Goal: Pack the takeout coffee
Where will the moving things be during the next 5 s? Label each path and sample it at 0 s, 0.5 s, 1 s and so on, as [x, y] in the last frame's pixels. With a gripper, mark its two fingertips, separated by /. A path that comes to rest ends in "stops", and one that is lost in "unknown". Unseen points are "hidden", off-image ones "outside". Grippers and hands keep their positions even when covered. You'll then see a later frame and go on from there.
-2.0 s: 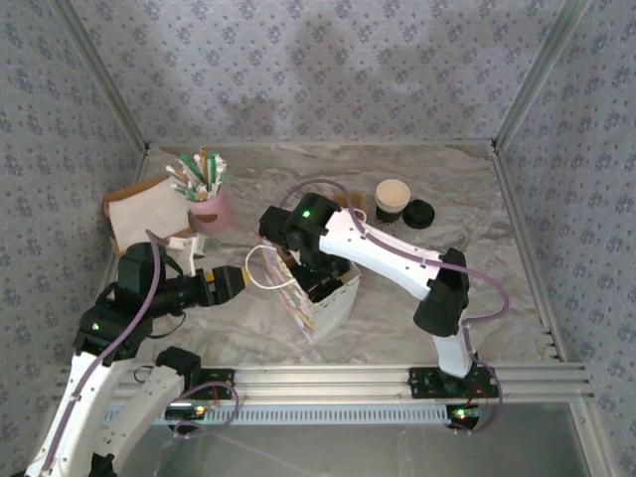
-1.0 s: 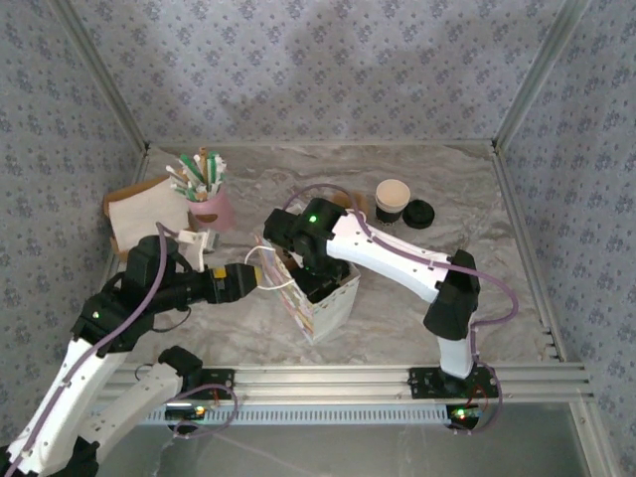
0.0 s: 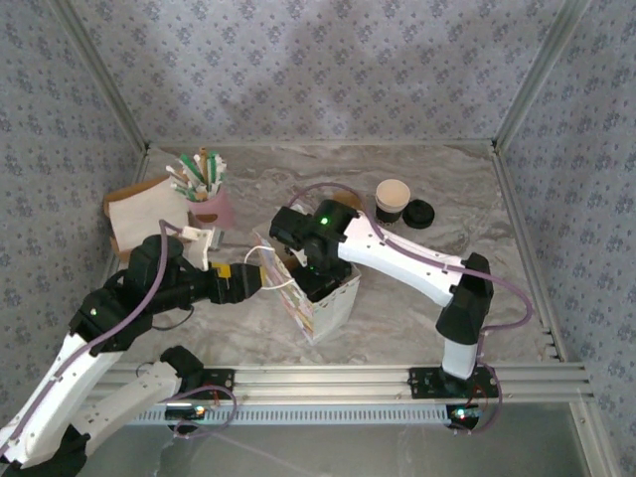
robot's left gripper: [237, 270]/[265, 271] [238, 268]/[266, 270] [238, 268]/[266, 270] [238, 267]/[266, 269] [238, 267]/[266, 269] [238, 267]/[266, 269] [238, 266]/[266, 268] [238, 266]/[266, 268] [238, 266]/[266, 268] [232, 245]/[264, 251] [237, 223]/[271, 235]

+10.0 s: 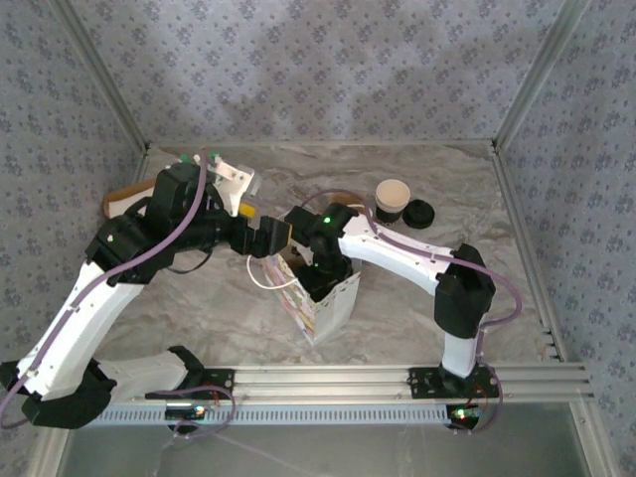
robot's left gripper: [255, 213]/[289, 228] [255, 213]/[289, 228] [256, 213]/[289, 228] [257, 213]/[290, 227] [257, 213]/[291, 228] [257, 213]/[291, 228] [258, 214]/[292, 228] [254, 215]/[289, 229] [244, 217]/[280, 231] [239, 221]/[275, 234] [236, 233]/[269, 243]

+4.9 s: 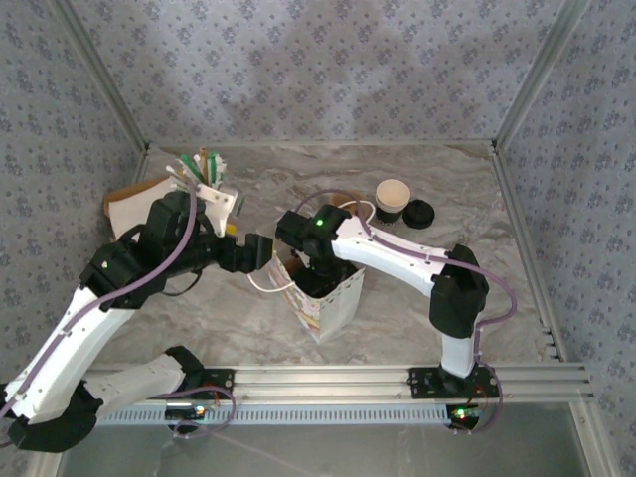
robot's left gripper: [236, 231]/[271, 242] [230, 236]/[263, 242] [231, 236]/[263, 242] [232, 236]/[264, 242] [233, 236]/[264, 241] [233, 236]/[264, 242] [233, 236]/[265, 242] [232, 233]/[264, 239] [231, 230]/[263, 236] [226, 227]/[259, 234] [214, 226]/[247, 233]
robot's right gripper: [308, 302]/[339, 284] [306, 300]/[338, 282] [306, 295]/[339, 277] [308, 289]/[339, 273] [311, 285]/[339, 270] [311, 281]/[339, 265] [311, 277]/[340, 262] [308, 270]/[337, 255] [311, 265]/[341, 250] [318, 256]/[348, 241] [346, 242]/[377, 231]

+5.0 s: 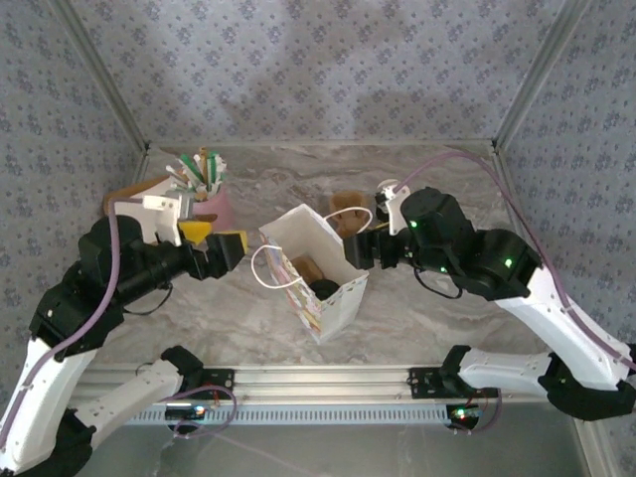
robot's left gripper: [214, 226]/[247, 233] [196, 238]/[228, 241] [161, 267]/[196, 263] [183, 260]/[223, 255] [198, 201]/[228, 194] [196, 162]/[212, 158] [175, 162]/[189, 158] [179, 171]/[187, 168] [184, 176]/[193, 173] [185, 171]/[193, 168] [190, 170]/[191, 169]
robot's right gripper: [347, 242]/[378, 231] [380, 233]/[411, 230] [396, 245]/[431, 244] [380, 247]/[416, 248] [355, 202]/[388, 206] [334, 172]/[366, 174] [330, 173]/[361, 174] [330, 174]/[360, 174] [329, 175]/[360, 175] stops

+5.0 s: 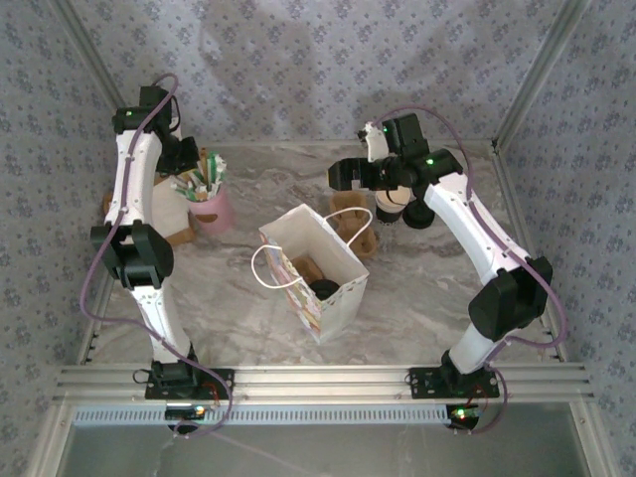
white paper-wrapped straw: [203, 188] [198, 175] [199, 170] [212, 179] [224, 189] [251, 201] [264, 189] [283, 194] [290, 216] [296, 238] [299, 254]
robot's left gripper: [190, 170]/[191, 169] [184, 148]/[184, 148] [179, 136]/[180, 135] [158, 122]/[159, 121] [191, 138]/[192, 137] [240, 152]/[240, 151] [255, 140]/[256, 139] [280, 145]/[281, 145] [309, 184]/[310, 184] [322, 216]/[322, 216] [308, 220]/[310, 221]
robot's right gripper: [331, 179]/[362, 179] [330, 178]/[361, 178] [313, 181]/[343, 175] [317, 180]/[350, 172] [339, 186]/[374, 183] [346, 193]/[381, 191] [348, 195]/[383, 193] [353, 196]/[387, 194] [355, 197]/[390, 196] [353, 200]/[388, 198] [345, 203]/[379, 201]

